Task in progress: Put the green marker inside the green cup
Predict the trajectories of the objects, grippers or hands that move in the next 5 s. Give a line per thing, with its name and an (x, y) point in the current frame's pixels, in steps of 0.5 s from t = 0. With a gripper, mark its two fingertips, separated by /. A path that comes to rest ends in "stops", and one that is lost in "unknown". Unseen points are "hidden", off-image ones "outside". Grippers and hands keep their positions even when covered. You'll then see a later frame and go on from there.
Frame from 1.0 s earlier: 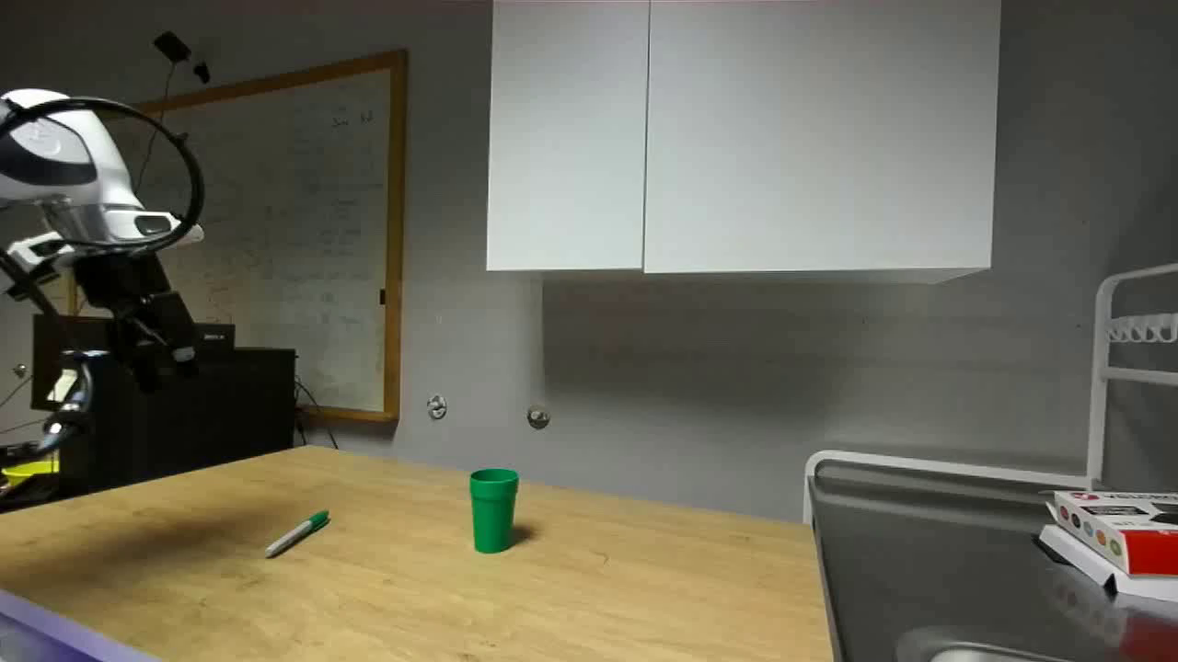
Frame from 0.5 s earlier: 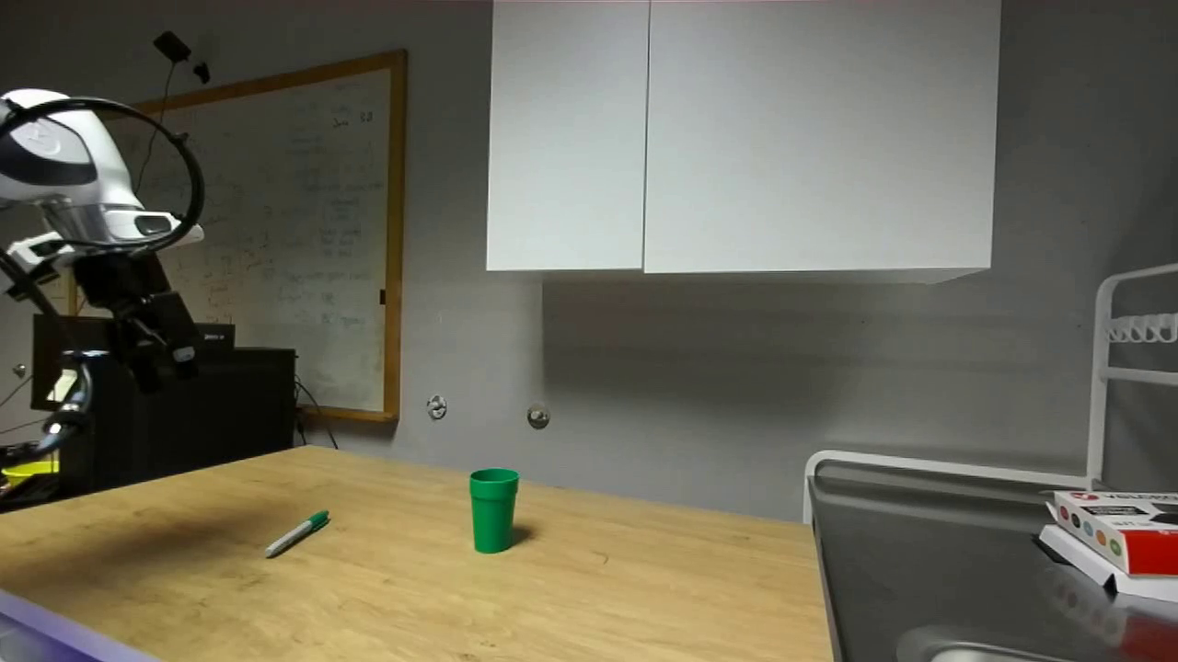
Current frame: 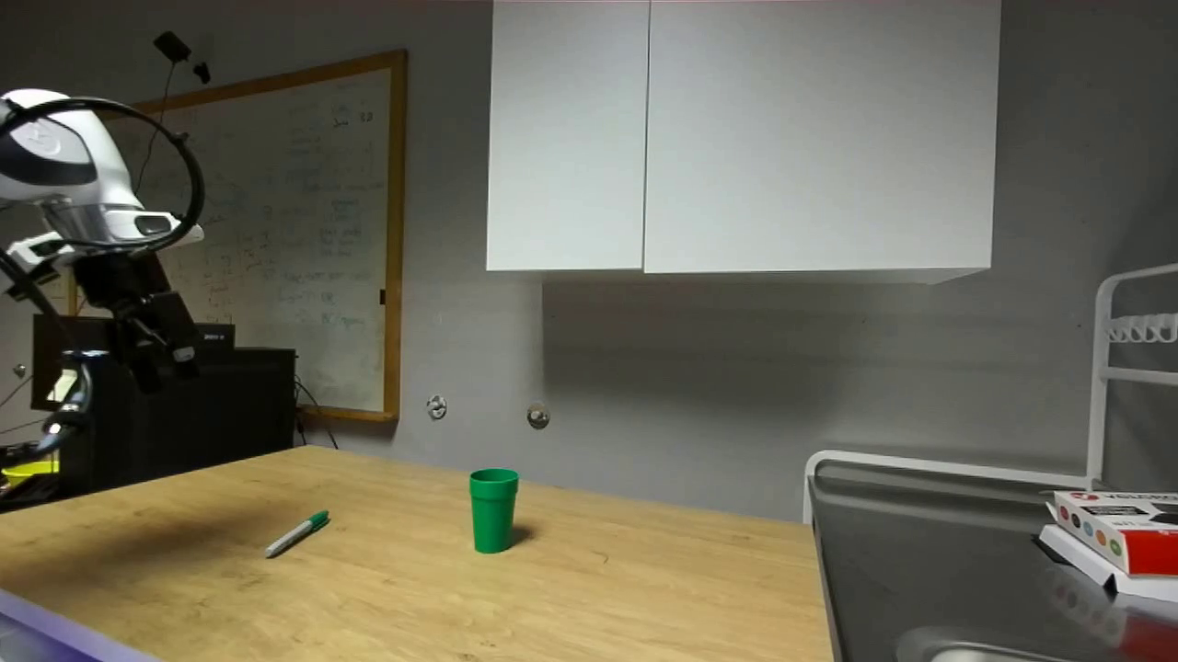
green-capped marker: (298, 533) (298, 533) (298, 533) (298, 533) (298, 533) (298, 533) (298, 533) (298, 533) (305, 527) (322, 500) (343, 451)
gripper: (190, 379)/(156, 392) (215, 379)/(181, 392) (304, 405)/(261, 415) (346, 457)/(294, 463) (351, 494)/(297, 497) (346, 514)/(289, 516) (341, 525)/(283, 528) (331, 531)/(281, 535) (317, 535)/(302, 537) (331, 506)/(321, 508) (354, 451)/(347, 452)

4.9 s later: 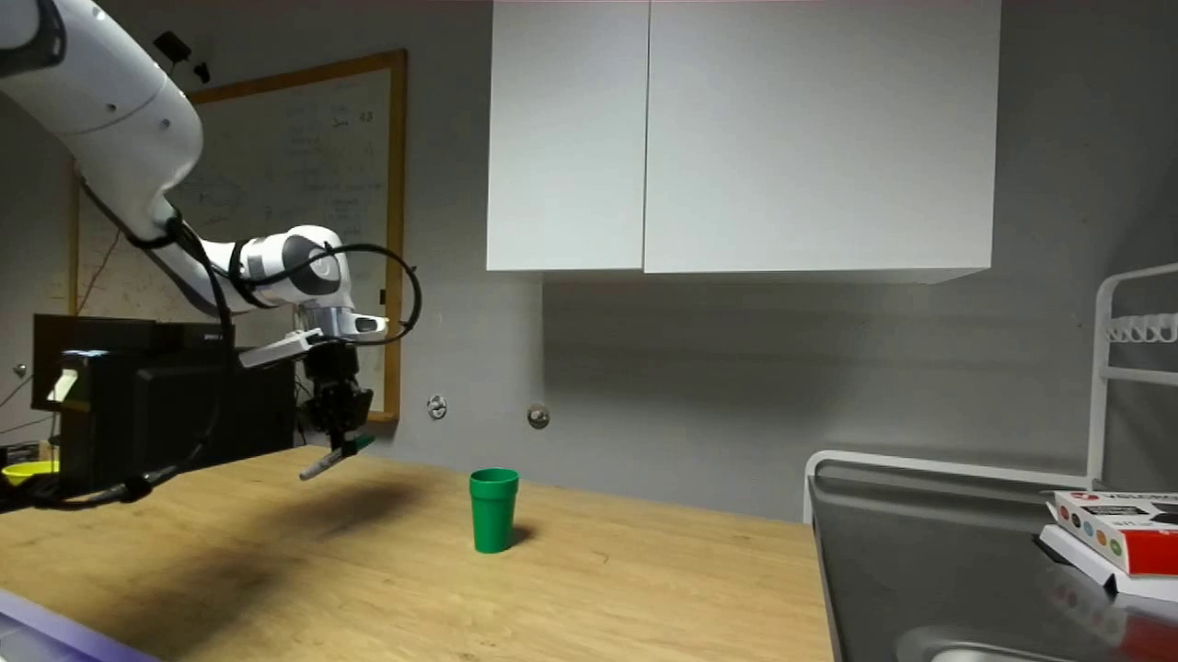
green-capped marker: (337, 456) (387, 421) (442, 393) (477, 399) (490, 406) (472, 408) (483, 391) (505, 394) (509, 421) (522, 440) (488, 487)
gripper: (350, 456)/(342, 457) (397, 425)/(393, 425) (448, 398)/(448, 397) (486, 392)/(489, 391) (504, 415)/(511, 414) (468, 410)/(479, 411) (484, 388)/(495, 390) (508, 387)/(518, 389) (508, 417)/(516, 419) (523, 439)/(532, 441) (521, 429)/(542, 434)

